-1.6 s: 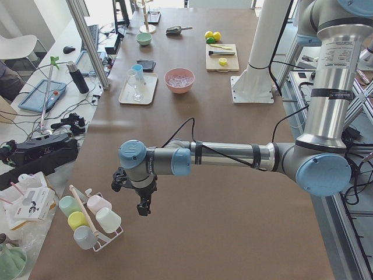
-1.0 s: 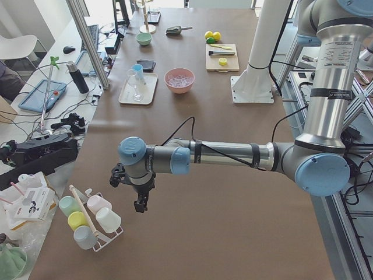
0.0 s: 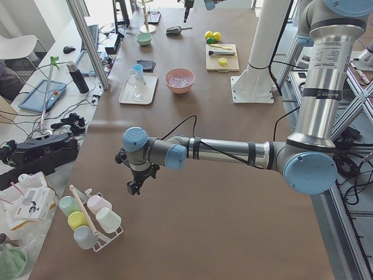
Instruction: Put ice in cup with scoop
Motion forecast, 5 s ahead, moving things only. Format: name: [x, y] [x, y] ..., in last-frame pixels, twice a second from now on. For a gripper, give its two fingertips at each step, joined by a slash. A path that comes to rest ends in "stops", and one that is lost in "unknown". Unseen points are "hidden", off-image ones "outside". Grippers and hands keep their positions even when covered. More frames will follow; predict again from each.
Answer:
metal scoop: [176, 30] [176, 30] [176, 30] [175, 30] [174, 30] [174, 28] [174, 31] [175, 39] [180, 47] [182, 52] [182, 55]
left gripper: [131, 194]/[137, 194] [133, 177]/[140, 178] [137, 158]/[144, 159] [143, 138]/[149, 139] [149, 117]/[155, 119] [160, 104]/[165, 105] [168, 96]/[174, 97] [173, 92]/[179, 94] stops
right gripper: [184, 23]/[185, 21] [186, 28]/[187, 26] [187, 29]/[188, 27] [187, 29]/[188, 27] [188, 29]/[188, 26] [187, 26]/[188, 24] [187, 26]/[187, 24] [187, 30]/[185, 28] [189, 35]/[187, 33] [190, 39]/[187, 38] [189, 41]/[186, 41]

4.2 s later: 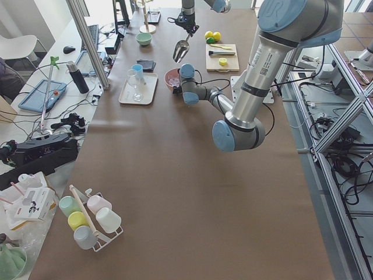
metal scoop: [182, 50] [182, 53] [183, 56] [183, 60] [183, 65] [182, 68] [179, 68] [176, 68] [169, 63] [158, 56] [151, 52]
left gripper: [174, 93]/[180, 94] [172, 93]/[178, 95] [171, 93]/[177, 95] [170, 93]/[176, 95] [170, 94]/[176, 95] [170, 94]/[175, 96] [170, 94]/[175, 95] [170, 93]/[175, 95] [169, 95]/[174, 97] [168, 98]/[173, 99] [164, 101]/[169, 102]
right gripper: [191, 37]/[188, 36] [189, 40]/[187, 39] [188, 42]/[185, 42] [187, 46]/[184, 46] [187, 52]/[184, 52] [187, 58]/[184, 57] [187, 59]/[184, 58] [187, 60]/[184, 59] [181, 57]/[179, 55] [173, 51]/[171, 49] [166, 46]/[164, 44]

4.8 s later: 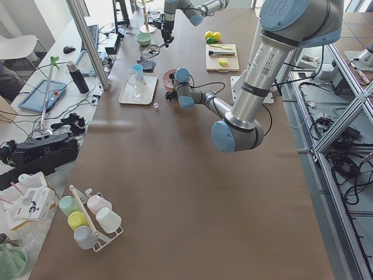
metal scoop: [152, 51] [149, 52] [147, 53] [147, 48] [149, 38] [160, 28] [173, 18] [176, 19] [179, 23] stops
left gripper: [167, 100]/[172, 101] [158, 102]/[163, 104] [149, 105]/[155, 106] [140, 123]/[146, 125] [131, 151]/[136, 153] [136, 178]/[141, 178] [144, 204]/[150, 203] [146, 210]/[152, 208] stops
right gripper: [167, 47]/[166, 44] [164, 45]/[162, 43] [160, 43]/[158, 41] [161, 37]/[159, 35] [164, 30]/[162, 28] [175, 23]/[174, 21] [186, 16]/[186, 14] [189, 19]/[189, 16] [189, 20]/[189, 17] [189, 17]/[190, 15] outside

